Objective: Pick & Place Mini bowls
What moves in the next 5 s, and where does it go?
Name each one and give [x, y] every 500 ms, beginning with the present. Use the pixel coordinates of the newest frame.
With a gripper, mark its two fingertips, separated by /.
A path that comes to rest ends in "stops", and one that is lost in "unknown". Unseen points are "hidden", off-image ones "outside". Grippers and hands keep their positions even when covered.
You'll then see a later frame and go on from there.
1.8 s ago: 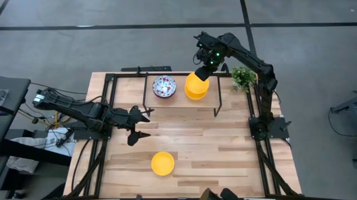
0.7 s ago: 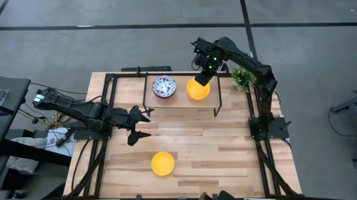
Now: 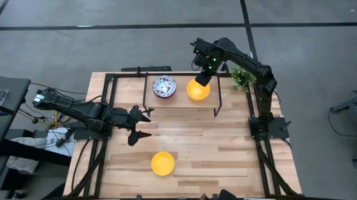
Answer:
robot's left gripper: [151, 122]/[151, 135] [152, 122]/[151, 135] [152, 122]/[152, 135] [152, 122]/[152, 135] [152, 122]/[152, 135] [152, 125]/[150, 138] [152, 125]/[150, 138] [151, 131]/[148, 143] [138, 150]/[133, 162] [130, 156]/[124, 169] [127, 155]/[122, 168]
robot's right gripper: [203, 81]/[205, 79] [204, 76]/[205, 76] [204, 77]/[204, 77] [205, 84]/[205, 84] [203, 87]/[203, 87] [199, 81]/[199, 81] [206, 78]/[206, 78] [196, 102]/[196, 102] [180, 141]/[180, 141] [173, 155]/[173, 154] [170, 160]/[173, 156]

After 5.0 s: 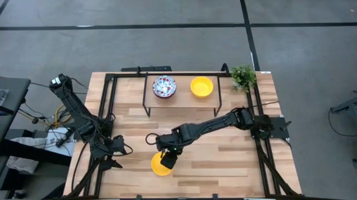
yellow bowl: [163, 163] [163, 164] [162, 164] [166, 166] [177, 159] [193, 123] [204, 86] [209, 79] [208, 78] [203, 81] [202, 82]
robot's left gripper: [127, 155]/[122, 168] [127, 155]/[122, 168] [127, 156]/[122, 168] [127, 156]/[122, 168] [127, 156]/[122, 168] [130, 154]/[125, 167] [135, 148]/[132, 161] [138, 127]/[132, 140] [135, 118]/[130, 131] [139, 118]/[135, 130] [139, 119]/[135, 131]
robot's right gripper: [170, 160]/[173, 156] [169, 160]/[172, 156] [170, 160]/[172, 157] [171, 158]/[171, 158] [178, 157]/[178, 157] [203, 113]/[203, 113] [211, 80]/[211, 80] [214, 73]/[214, 73] [214, 71]/[214, 71] [207, 75]/[207, 75] [209, 75]/[209, 75]

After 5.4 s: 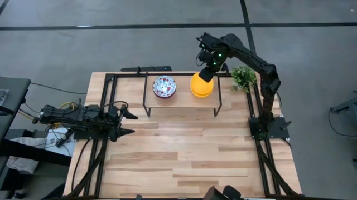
robot's right gripper: [207, 76]/[207, 76] [207, 78]/[207, 78] [206, 79]/[207, 79] [206, 78]/[207, 77] [204, 77]/[204, 76] [204, 78]/[204, 78] [203, 77]/[203, 77] [202, 78]/[202, 78] [202, 75]/[202, 75] [200, 71]/[200, 71] [209, 79]/[209, 79]

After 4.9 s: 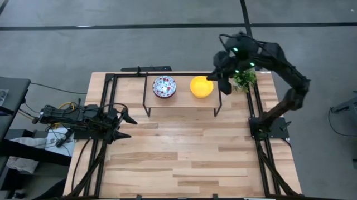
robot's right gripper: [205, 79]/[205, 79] [212, 97]/[212, 97] [224, 104]/[224, 104] [222, 117]/[222, 117] [231, 114]/[231, 114] [223, 118]/[223, 118] [223, 116]/[223, 116] [223, 119]/[223, 119] stops

